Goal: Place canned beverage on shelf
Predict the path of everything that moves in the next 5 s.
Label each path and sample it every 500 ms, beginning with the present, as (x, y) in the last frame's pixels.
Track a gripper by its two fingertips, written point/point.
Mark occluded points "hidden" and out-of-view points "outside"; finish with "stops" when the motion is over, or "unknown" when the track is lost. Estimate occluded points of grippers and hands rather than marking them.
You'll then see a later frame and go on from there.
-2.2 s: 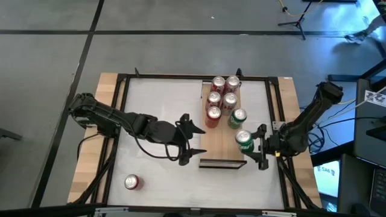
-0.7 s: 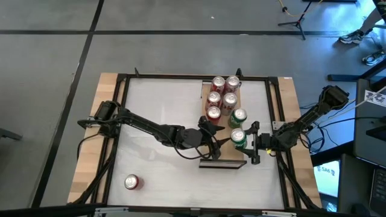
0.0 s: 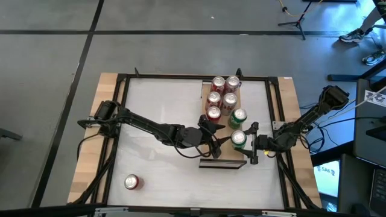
robot's right gripper: (234, 148)/(235, 134) (234, 149)/(235, 134) (234, 149)/(235, 135) (234, 149)/(235, 135) (234, 150)/(235, 133) (235, 149)/(235, 133) (237, 147)/(238, 130) (241, 149)/(239, 133) stops

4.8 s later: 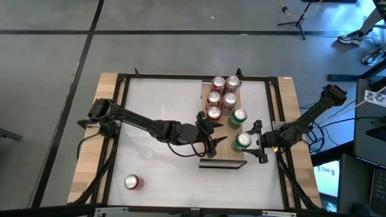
green soda can: (241, 142) (241, 139) (235, 138) stops
robot's right gripper: (241, 149)/(240, 136) (241, 146)/(240, 133) (235, 144)/(234, 131) (233, 145)/(233, 131) (233, 145)/(233, 132) (233, 147)/(233, 130) (234, 146)/(233, 129) (237, 146)/(235, 128) (238, 144)/(237, 126) (244, 139)/(244, 120) (248, 125)/(252, 108)

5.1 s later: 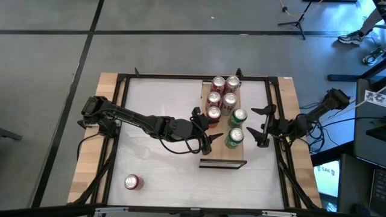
robot's left gripper: (219, 121)/(223, 133) (219, 121)/(223, 133) (219, 121)/(223, 132) (219, 121)/(223, 132) (219, 121)/(223, 132) (219, 121)/(223, 132) (202, 130)/(205, 141) (161, 162)/(167, 170) (152, 171)/(158, 178) (148, 172)/(155, 180) (135, 175)/(143, 189)
robot's right gripper: (247, 127)/(251, 109) (249, 118)/(256, 102) (249, 112)/(259, 98) (247, 113)/(258, 100) (243, 121)/(252, 106) (242, 126)/(248, 111) stops

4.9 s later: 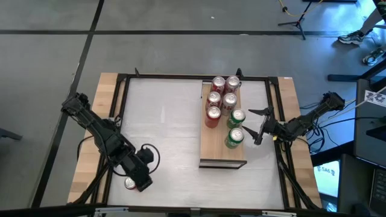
robot's left gripper: (141, 172)/(149, 184) (130, 177)/(137, 193) (128, 178)/(134, 195) (127, 173)/(133, 190) (129, 170)/(135, 187) (129, 170)/(135, 187) (131, 170)/(136, 186) (129, 171)/(135, 187) (132, 174)/(138, 185) (142, 169)/(148, 180) (161, 148)/(165, 158)

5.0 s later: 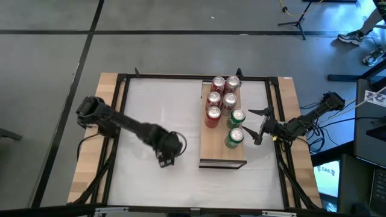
robot's left gripper: (162, 146)/(166, 157) (169, 128)/(171, 139) (169, 128)/(172, 141) (169, 127)/(172, 142) (169, 127)/(173, 141) (169, 130)/(173, 140) (166, 131)/(176, 136) (166, 131)/(177, 136) (165, 131)/(177, 136) (165, 131)/(177, 137) (168, 132)/(181, 139)

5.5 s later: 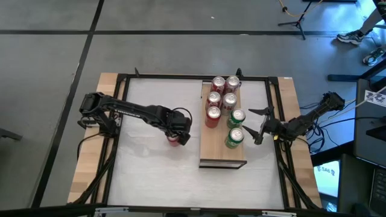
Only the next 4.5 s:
robot's left gripper: (171, 130)/(183, 138) (171, 129)/(183, 138) (170, 128)/(182, 137) (170, 128)/(182, 137) (170, 127)/(183, 136) (171, 127)/(182, 137) (172, 122)/(183, 132) (173, 121)/(184, 131) stops
robot's right gripper: (242, 126)/(248, 110) (242, 128)/(247, 112) (242, 129)/(247, 113) (249, 134)/(250, 117) (257, 138)/(254, 121) (255, 144)/(250, 127) (251, 147)/(246, 130) (249, 146)/(245, 129) (246, 141)/(245, 124) (243, 135)/(244, 118)

